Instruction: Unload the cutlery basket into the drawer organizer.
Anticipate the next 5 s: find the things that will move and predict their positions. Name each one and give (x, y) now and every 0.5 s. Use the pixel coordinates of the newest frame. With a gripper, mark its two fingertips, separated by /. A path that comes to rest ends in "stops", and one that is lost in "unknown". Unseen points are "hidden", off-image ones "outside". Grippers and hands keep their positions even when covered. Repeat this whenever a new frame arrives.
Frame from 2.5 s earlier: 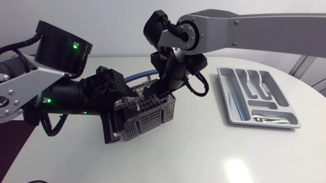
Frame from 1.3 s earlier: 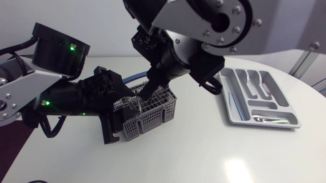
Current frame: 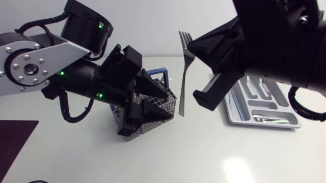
silver fork: (185, 72) (182, 69) (180, 67) (179, 69) (177, 52) (170, 50) (169, 50) (166, 50) (167, 51) (168, 51) (170, 51)
robot's left gripper: (168, 102)/(172, 129) (180, 94)/(185, 118) (179, 92)/(183, 114) (181, 101)/(182, 105) (178, 82)/(179, 85) (173, 78)/(175, 79) (174, 76)/(176, 77) (171, 76)/(172, 77) (173, 76)/(174, 77) (173, 76)/(175, 77) (170, 74)/(176, 78)
robot's right gripper: (188, 48)/(189, 46) (187, 45)/(188, 44) (185, 42)/(186, 41) (180, 43)/(188, 36) (184, 55)/(214, 36) (165, 52)/(190, 41) (160, 54)/(179, 47) (167, 52)/(173, 50) (162, 52)/(171, 49) (165, 51)/(167, 50) (165, 52)/(166, 52)

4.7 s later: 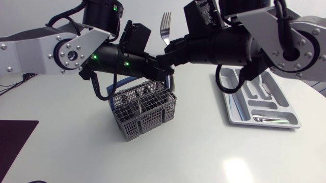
silver fork: (169, 51) (176, 51) (210, 55) (238, 60) (252, 65) (267, 70) (269, 75) (264, 79) (260, 82) (252, 85) (252, 85)
robot's left gripper: (172, 76)/(175, 77) (165, 71)/(176, 77) (148, 54)/(165, 61) (138, 58)/(156, 69) (132, 71)/(147, 88) (128, 76)/(143, 95) (128, 75)/(142, 96) (128, 78)/(143, 99) (127, 77)/(142, 99) (121, 74)/(135, 102) (123, 95)/(125, 131)
robot's right gripper: (165, 51)/(167, 51) (169, 53)/(170, 52) (205, 56)/(206, 56) (253, 60)/(254, 60) (267, 71)/(268, 71) (270, 68)/(271, 68) (266, 73)/(267, 74) (262, 79)/(263, 79) (258, 81)/(260, 81) (257, 78)/(265, 78) (236, 78)/(248, 75)

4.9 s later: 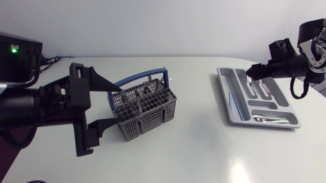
silver spoon: (141, 113) (141, 113) (141, 113) (140, 112) (139, 111) (138, 109) (134, 103) (132, 105) (132, 104) (131, 99) (135, 92)
robot's left gripper: (122, 95)/(127, 129) (131, 104)/(121, 136) (141, 98)/(126, 123) (150, 98)/(133, 120) (149, 98)/(132, 119) (144, 90)/(130, 114) (132, 79)/(126, 108) (125, 79)/(122, 109) (125, 93)/(125, 96) (124, 85)/(123, 88) (124, 81)/(124, 84)
robot's right gripper: (244, 75)/(255, 73) (212, 93)/(226, 84) (203, 109)/(216, 97) (203, 112)/(216, 98) (203, 112)/(216, 98) (201, 112)/(215, 97) (183, 121)/(196, 104) (162, 129)/(174, 112) (152, 130)/(165, 112) stops

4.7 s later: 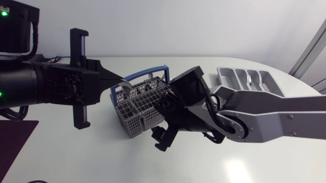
silver spoon: (131, 97) (137, 89) (143, 82) (167, 81) (172, 87) (176, 91) (176, 91) (185, 90) (200, 88) (226, 80) (245, 75)
robot's left gripper: (123, 83)/(123, 87) (124, 78)/(124, 81) (132, 67)/(132, 71) (152, 66)/(154, 68) (159, 73)/(161, 75) (159, 78)/(161, 80) (159, 77)/(162, 79) (160, 76)/(162, 78) (149, 51)/(152, 53) (134, 43)/(157, 62) (135, 45)/(155, 68)
robot's right gripper: (152, 131)/(164, 113) (150, 130)/(162, 112) (159, 111)/(175, 92) (173, 100)/(192, 82) (176, 95)/(189, 81) (173, 97)/(181, 88) (175, 94)/(177, 92) (176, 94)/(177, 93) (200, 91)/(202, 90) (229, 79)/(230, 79) (244, 72)/(245, 72)

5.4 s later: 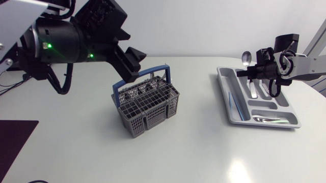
gray cutlery basket with blue handle: (146, 102) (146, 102) (146, 102) (146, 102) (146, 102) (146, 102) (146, 102) (150, 104) (158, 107) (160, 107) (162, 107)
silver spoon: (250, 74) (248, 76) (243, 85) (243, 85) (243, 85) hidden hidden hidden (243, 85) stops
silver fork: (161, 85) (161, 85) (161, 85) (161, 85) (161, 85) (161, 85) (161, 85) (159, 84) (154, 83) (149, 84) (145, 85)
robot's left gripper: (130, 42)/(149, 65) (126, 42)/(144, 65) (128, 47)/(145, 70) (121, 49)/(138, 73) (108, 82)/(122, 104) (90, 79)/(105, 96) (104, 76)/(116, 87) (115, 88)/(125, 101) (129, 105)/(136, 125) (129, 107)/(137, 126) (145, 118)/(151, 139)
robot's right gripper: (246, 74)/(247, 74) (245, 77)/(246, 77) (242, 81)/(246, 82) (243, 72)/(255, 72) (200, 73)/(212, 70) (181, 92)/(191, 87) (173, 106)/(184, 100) (172, 102)/(182, 96) (173, 87)/(184, 82) (185, 93)/(196, 88) (170, 85)/(180, 79)

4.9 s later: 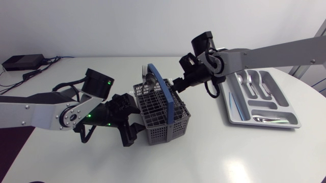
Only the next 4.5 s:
silver spoon: (153, 90) (152, 92) (152, 92) (152, 92) (153, 93) (148, 99) (142, 91) (139, 90) (131, 73) (155, 48)
silver fork: (145, 85) (143, 87) (143, 87) (143, 87) (143, 87) (138, 92) stops
robot's left gripper: (141, 116)/(148, 137) (125, 95)/(135, 116) (137, 76)/(144, 95) (146, 76)/(151, 90) (153, 83)/(154, 87) (147, 88)/(148, 90) (138, 80)/(139, 82) (132, 77)/(133, 80) (121, 57)/(124, 59) (138, 22)/(142, 23)
robot's right gripper: (173, 87)/(182, 82) (188, 80)/(199, 74) (191, 110)/(202, 101) (190, 114)/(201, 105) (190, 114)/(200, 105) (188, 115)/(198, 106) (186, 115)/(197, 106) (186, 116)/(197, 106) (188, 103)/(201, 92) (186, 83)/(202, 70)

